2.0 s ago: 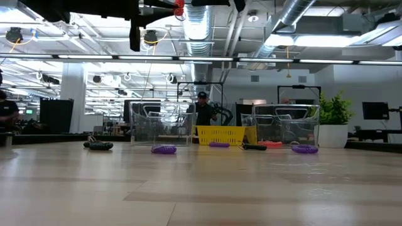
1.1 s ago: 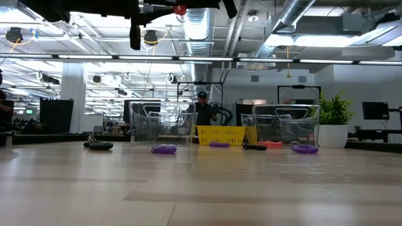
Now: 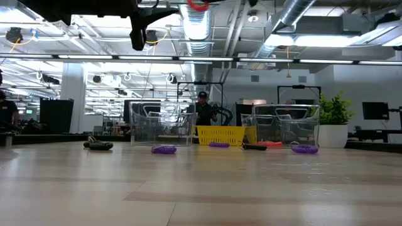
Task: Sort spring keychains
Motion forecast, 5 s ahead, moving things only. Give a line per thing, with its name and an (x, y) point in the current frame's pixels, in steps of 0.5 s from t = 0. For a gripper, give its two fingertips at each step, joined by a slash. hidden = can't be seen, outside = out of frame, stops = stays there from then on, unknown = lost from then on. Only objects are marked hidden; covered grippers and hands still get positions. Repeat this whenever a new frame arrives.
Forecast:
red spring keychain: (198, 2) (247, 47) (271, 92) (275, 111) (276, 117) (274, 119) (274, 127) (278, 137) (283, 143) stops
robot's left gripper: (178, 9)/outside (178, 9)/outside (178, 9)/outside (178, 8)/outside (178, 11)/outside (178, 11)/outside (178, 12)/outside (178, 12)/outside (178, 12)/outside (177, 17)/(177, 5) (159, 67)/(159, 59)
robot's right gripper: (203, 2)/(204, 2) (259, 44)/(260, 44) (275, 97)/(276, 97) (275, 108)/(276, 108) (276, 117)/(277, 117) (274, 116)/(275, 116) (271, 115)/(273, 115) (269, 114)/(274, 115) (269, 107)/(273, 107) (273, 66)/(277, 67) (274, 43)/(276, 46)

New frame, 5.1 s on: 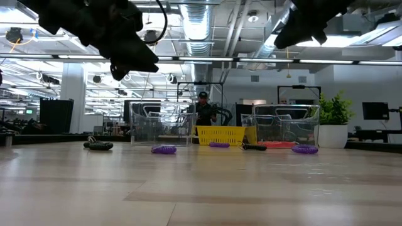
purple spring keychain: (164, 150) (164, 150) (164, 150) (167, 150) (169, 150) (169, 150) (169, 150) (168, 149) (167, 147) (166, 145) (171, 105)
robot's left gripper: (157, 69)/(157, 62) (150, 108)/(146, 106) (149, 138)/(144, 140) (153, 145)/(147, 149) (159, 148)/(153, 152) (164, 143)/(159, 147) (166, 142)/(162, 145) (167, 157)/(163, 161) (168, 160)/(166, 162) (163, 145)/(162, 145) (169, 108)/(169, 108)
robot's right gripper: (274, 45)/(277, 47) (280, 54)/(283, 57) (280, 52)/(283, 55) (280, 52)/(283, 55) (280, 52)/(283, 55) (280, 52)/(283, 55) (280, 52)/(283, 55) (280, 52)/(282, 55) (280, 52)/(283, 55) (281, 49)/(283, 52) (282, 46)/(284, 50)

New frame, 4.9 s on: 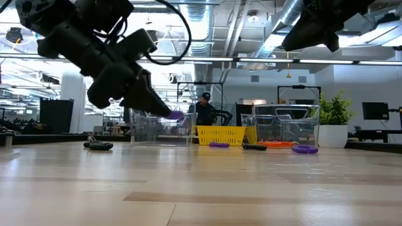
purple spring keychain: (171, 116) (168, 62) (166, 55) (165, 96) (165, 134) (165, 142) stops
robot's left gripper: (169, 113)/(169, 114) (170, 56)/(170, 56) (166, 49)/(167, 48) (167, 88)/(169, 86) (168, 83)/(172, 77) (172, 48)/(173, 40) (173, 42)/(174, 34) (175, 45)/(176, 37) (180, 66)/(182, 58) stops
robot's right gripper: (282, 46)/(284, 50) (282, 46)/(284, 50) (277, 68)/(280, 71) (280, 94)/(283, 95) (302, 115)/(306, 115) (314, 146)/(318, 144) (310, 157)/(314, 155) (341, 158)/(339, 158) (326, 153)/(326, 150) (313, 151)/(310, 145) (308, 153)/(304, 146)

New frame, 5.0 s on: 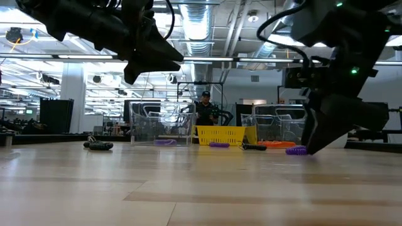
purple spring keychain: (301, 150) (301, 150) (306, 151) (315, 153) (293, 115) hidden hidden hidden hidden hidden hidden
robot's left gripper: (180, 67)/(183, 60) (180, 67)/(183, 60) (180, 67)/(182, 59) (179, 65)/(181, 57) (179, 64)/(181, 56) (188, 23)/(187, 10) outside outside outside outside outside
robot's right gripper: (308, 153)/(304, 146) (298, 156)/(294, 153) (312, 160)/(308, 158) (321, 171)/(321, 171) (281, 107)/(281, 108) outside outside outside outside outside outside

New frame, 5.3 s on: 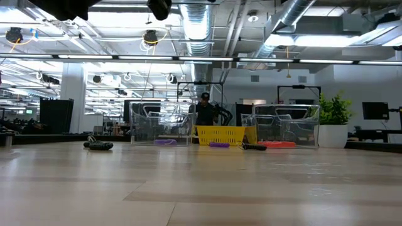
purple spring keychain: hidden hidden hidden hidden hidden hidden hidden (186, 19) (180, 35) (170, 69) (169, 117)
robot's left gripper: outside outside outside outside outside outside outside (195, 9)/(194, 6) (186, 34)/(186, 32) (171, 76)/(172, 75) (171, 81)/(172, 78)
robot's right gripper: outside outside outside outside outside outside outside outside/(185, 0) (195, 25)/(197, 42) (201, 52)/(207, 64) (213, 77)/(220, 83)

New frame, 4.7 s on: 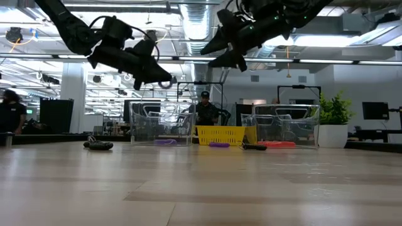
purple spring keychain: (166, 81) (170, 135) (170, 139) stops
robot's left gripper: (171, 79)/(171, 77) (169, 85)/(171, 81) (173, 83)/(175, 79) (179, 80)/(181, 76) stops
robot's right gripper: (202, 54)/(208, 65) (217, 82)/(224, 87) (221, 104)/(226, 107) (221, 126)/(223, 124) (220, 142)/(220, 138) (220, 141)/(219, 139) (222, 141)/(221, 139) (223, 140)/(221, 138) (218, 134)/(218, 133) (213, 127)/(213, 127) (216, 131)/(216, 131)

